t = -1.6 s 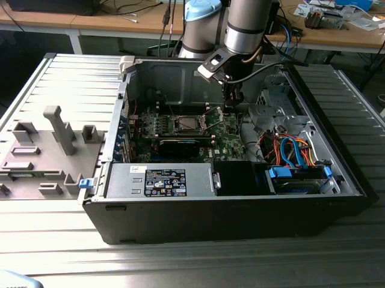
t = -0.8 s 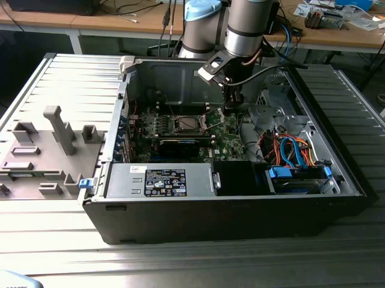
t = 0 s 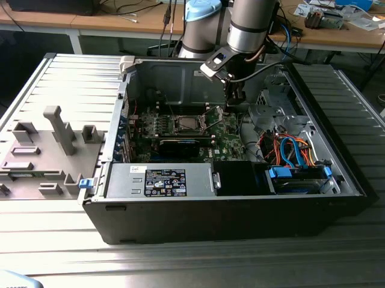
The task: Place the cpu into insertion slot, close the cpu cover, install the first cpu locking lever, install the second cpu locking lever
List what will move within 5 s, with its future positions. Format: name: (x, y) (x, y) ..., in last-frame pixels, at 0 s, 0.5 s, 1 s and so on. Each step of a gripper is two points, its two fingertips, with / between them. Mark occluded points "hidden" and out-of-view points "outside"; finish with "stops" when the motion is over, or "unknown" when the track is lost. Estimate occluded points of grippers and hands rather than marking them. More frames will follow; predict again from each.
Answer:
gripper: (227, 112)/(227, 112) (227, 113)/(227, 113) (225, 113)/(225, 113) (224, 113)/(224, 113) (223, 113)/(222, 113) (221, 114)/(221, 113) (220, 114)/(220, 113) (219, 114)/(219, 113) (218, 114)/(218, 113) (215, 114)/(215, 113) (213, 114)/(213, 114)

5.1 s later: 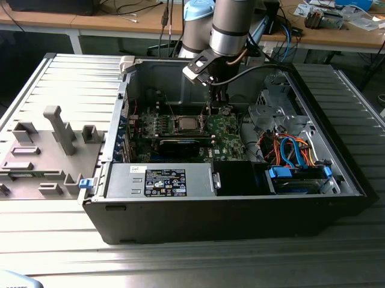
metal CPU socket cover: (205, 115) (204, 114) (203, 114) (202, 114) (202, 114) (201, 114) (200, 114) stops
gripper: (213, 114)/(213, 114) (211, 114)/(211, 114) (209, 114)/(209, 114) (208, 114)/(208, 114) (207, 114)/(207, 114) (205, 114)/(205, 114) (203, 114)/(203, 114) (201, 115)/(201, 114) stops

